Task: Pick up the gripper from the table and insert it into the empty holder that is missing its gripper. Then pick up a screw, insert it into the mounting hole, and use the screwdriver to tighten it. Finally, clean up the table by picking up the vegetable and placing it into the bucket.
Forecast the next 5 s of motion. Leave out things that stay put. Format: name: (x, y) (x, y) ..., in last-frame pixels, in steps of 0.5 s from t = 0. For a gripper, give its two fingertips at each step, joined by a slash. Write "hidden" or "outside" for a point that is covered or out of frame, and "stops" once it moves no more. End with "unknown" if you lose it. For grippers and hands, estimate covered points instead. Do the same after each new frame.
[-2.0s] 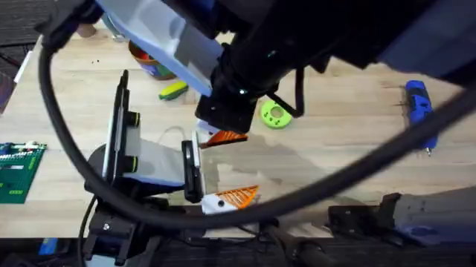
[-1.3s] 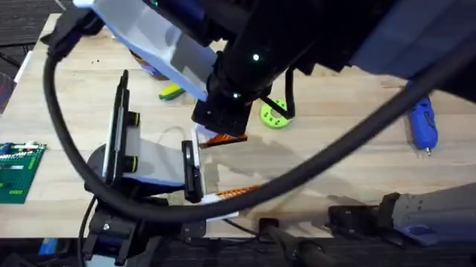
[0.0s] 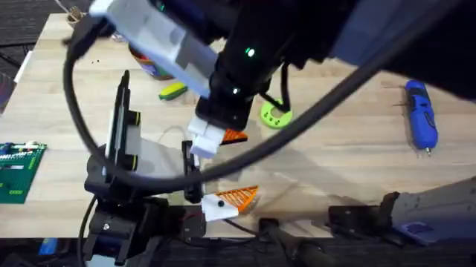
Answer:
left gripper: (248, 138)/(259, 186) (248, 138)/(259, 186) (253, 159)/(253, 161) stops
right gripper: (203, 139)/(228, 106) (221, 76)/(254, 36) (261, 47)/(306, 22) (329, 46)/(377, 41) (380, 57)/(424, 65) (419, 70)/(460, 86) (411, 89)/(454, 98) (410, 92)/(451, 93) (406, 96)/(444, 96) (401, 103)/(438, 109) (398, 104)/(433, 110)

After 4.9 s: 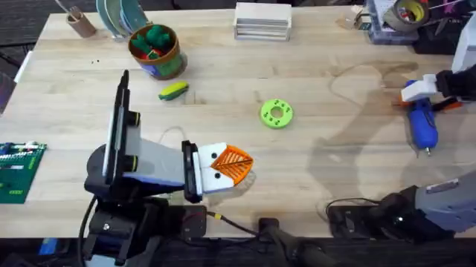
blue electric screwdriver: (421, 116) (421, 116) (421, 116) (422, 116) (420, 115) (419, 114) (440, 91) (454, 58) (442, 47) (376, 44) (302, 46)
right gripper: (398, 104)/(434, 110) (399, 103)/(432, 109) (400, 103)/(431, 108) (403, 103)/(430, 108) (405, 102)/(430, 107) (405, 102)/(429, 106) (428, 78)/(453, 83) (453, 31)/(473, 40) (445, 13)/(469, 12) (376, 17)/(399, 5) (294, 24)/(315, 7)

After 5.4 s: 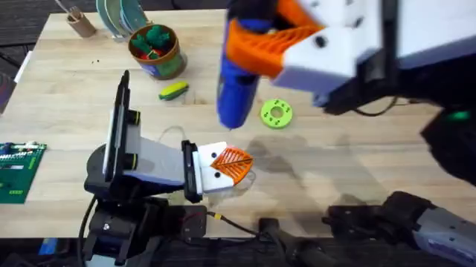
blue electric screwdriver: (244, 48) (213, 63) (197, 70) (195, 75) (195, 77) (196, 79) (214, 37) (239, 46) (303, 30) (312, 62) (311, 62)
right gripper: (228, 31)/(247, 10) (195, 56)/(208, 33) (179, 68)/(191, 45) (177, 72)/(189, 48) (177, 74)/(189, 50) (178, 75)/(190, 51) (193, 27)/(210, 6) (223, 40)/(235, 24) (289, 33)/(306, 15) (299, 68)/(307, 49) (291, 76)/(310, 44)

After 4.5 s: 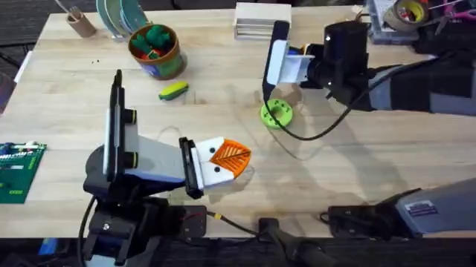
left gripper: (251, 151)/(251, 154) (249, 148)/(252, 157) (248, 143)/(255, 163) (241, 128)/(258, 171) (217, 105)/(245, 138) (164, 73)/(210, 89) (157, 76)/(199, 90) (156, 80)/(195, 91) (158, 85)/(195, 92) (162, 88)/(196, 95) (168, 89)/(188, 93)
right gripper: (299, 68)/(307, 49) (291, 76)/(310, 44) (287, 76)/(317, 36) (300, 56)/(332, 20) (300, 68)/(334, 32) (297, 71)/(332, 34) (296, 75)/(332, 37) stops

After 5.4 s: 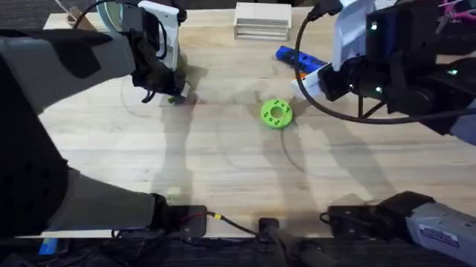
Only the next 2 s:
yellow and green toy corn: (176, 91) (175, 80) (162, 40) (155, 26) hidden
left gripper: (171, 89)/(184, 92) (169, 79)/(182, 82) (156, 40)/(169, 43) (148, 27)/(163, 30) (142, 34)/(172, 39)

